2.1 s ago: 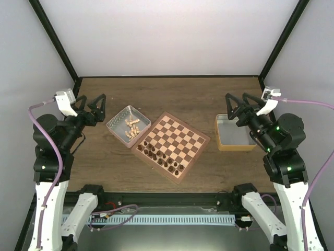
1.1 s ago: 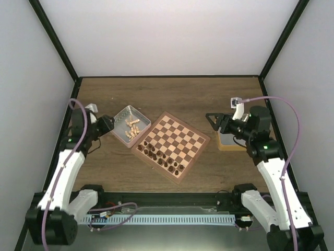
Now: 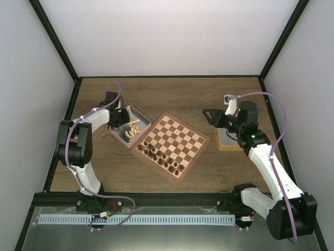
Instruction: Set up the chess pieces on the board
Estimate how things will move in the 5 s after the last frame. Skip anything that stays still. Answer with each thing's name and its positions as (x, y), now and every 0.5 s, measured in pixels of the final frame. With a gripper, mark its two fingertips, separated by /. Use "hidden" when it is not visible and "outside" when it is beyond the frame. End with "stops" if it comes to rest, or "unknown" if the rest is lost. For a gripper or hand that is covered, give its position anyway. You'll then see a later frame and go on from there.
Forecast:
left gripper: (125, 117)/(128, 122) (124, 114)/(126, 118) (127, 110)/(129, 114) (144, 109)/(145, 112) (161, 112)/(162, 115) (164, 114)/(165, 117) (165, 115)/(166, 117) (164, 115)/(168, 118) (150, 114)/(154, 116) (133, 114)/(137, 116) (128, 120)/(132, 121)

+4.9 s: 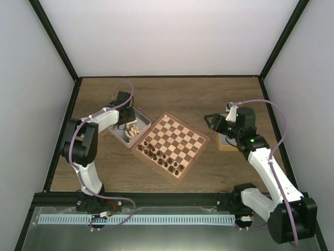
light wooden bishop: (129, 122) hidden hidden hidden (178, 114) (178, 114) (179, 115) (178, 115) hidden hidden hidden
left gripper: (128, 120)/(133, 121) (127, 121)/(132, 121) (128, 117)/(131, 119) (139, 112)/(141, 115) (167, 113)/(167, 116) (179, 113)/(179, 116) (180, 112)/(181, 117) (180, 110)/(181, 118) (156, 111)/(163, 114) (132, 112)/(145, 110) (123, 113)/(138, 109)
right gripper: (204, 117)/(213, 115) (204, 117)/(213, 115) (203, 116)/(213, 115) (199, 115)/(207, 113) (187, 111)/(194, 110) (181, 112)/(185, 110) (179, 114)/(182, 112) (179, 114)/(181, 112) (176, 121)/(177, 118) (173, 128)/(173, 125) (171, 131)/(171, 128)

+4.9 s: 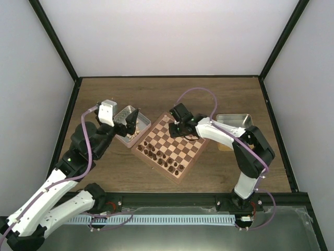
left gripper: (123, 113)/(138, 109) (122, 114)/(138, 110) (121, 115)/(137, 111) (119, 114)/(135, 111) (118, 114)/(134, 110) (119, 113)/(134, 110) (119, 113)/(134, 109) (120, 113)/(135, 109) (120, 113)/(135, 109) (123, 119)/(133, 117) (126, 127)/(132, 127)
right gripper: (171, 131)/(171, 128) (171, 131)/(171, 128) (170, 130)/(171, 127) (170, 128)/(171, 125) (172, 126)/(173, 123) (173, 125)/(175, 123) (173, 125)/(175, 122) (173, 125)/(175, 122) (172, 125)/(176, 121) (175, 126)/(177, 121) (178, 127)/(178, 121)

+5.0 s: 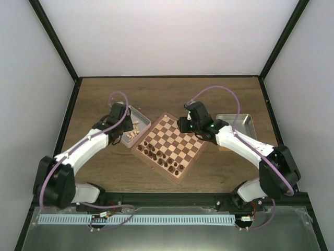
light wooden pawn: (127, 134) (127, 134) hidden hidden hidden hidden hidden hidden hidden hidden (162, 123)
left gripper: (126, 127)/(131, 128) (126, 130)/(132, 130) (126, 133)/(130, 133) (130, 130)/(133, 131) (148, 119)/(151, 120) (159, 122)/(162, 123) (161, 122)/(164, 124) (161, 122)/(164, 124) (160, 122)/(165, 124) (155, 121)/(160, 123) (135, 127)/(140, 128)
right gripper: (178, 127)/(178, 121) (178, 130)/(179, 125) (178, 130)/(179, 125) (179, 130)/(180, 125) (186, 130)/(187, 125) (190, 130)/(191, 125) stops

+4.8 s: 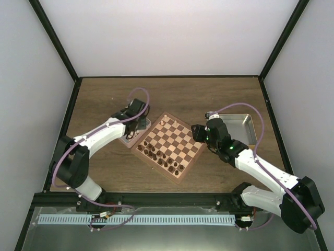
light wooden chess piece: hidden hidden hidden hidden (134, 124) (142, 124) (150, 125) (158, 126) (168, 131) (177, 135) (178, 135)
left gripper: (138, 126)/(144, 128) (129, 128)/(134, 129) (129, 127)/(134, 128) (129, 126)/(133, 127) (129, 124)/(133, 126) (138, 125)/(141, 127) (148, 126)/(149, 128) (158, 127)/(158, 130) (167, 132)/(167, 135) (176, 136)/(176, 139) (176, 136)/(177, 140)
right gripper: (192, 130)/(193, 125) (191, 131)/(192, 126) (191, 131)/(192, 126) (190, 131)/(192, 126) (190, 131)/(192, 127) (183, 131)/(186, 127) (176, 131)/(180, 128) (171, 132)/(176, 129) (172, 138)/(178, 132) (174, 143)/(180, 135) (176, 140)/(179, 135)

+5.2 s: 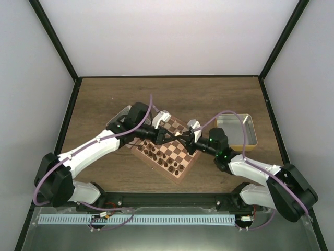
light wooden chess piece: (178, 134) (196, 129) (200, 129) (200, 130) (199, 130) (199, 130) stops
left gripper: (175, 135)/(176, 140) (163, 127)/(165, 133) (159, 132)/(163, 135) (157, 138)/(161, 141) (155, 140)/(160, 143) (154, 142)/(159, 145) (154, 142)/(159, 145) (154, 142)/(159, 144) (152, 142)/(158, 144) (150, 143)/(156, 145) (148, 144)/(154, 147)
right gripper: (177, 138)/(179, 135) (192, 132)/(196, 130) (196, 132)/(200, 131) (196, 132)/(200, 131) (195, 132)/(199, 132) (195, 132)/(199, 132) stops

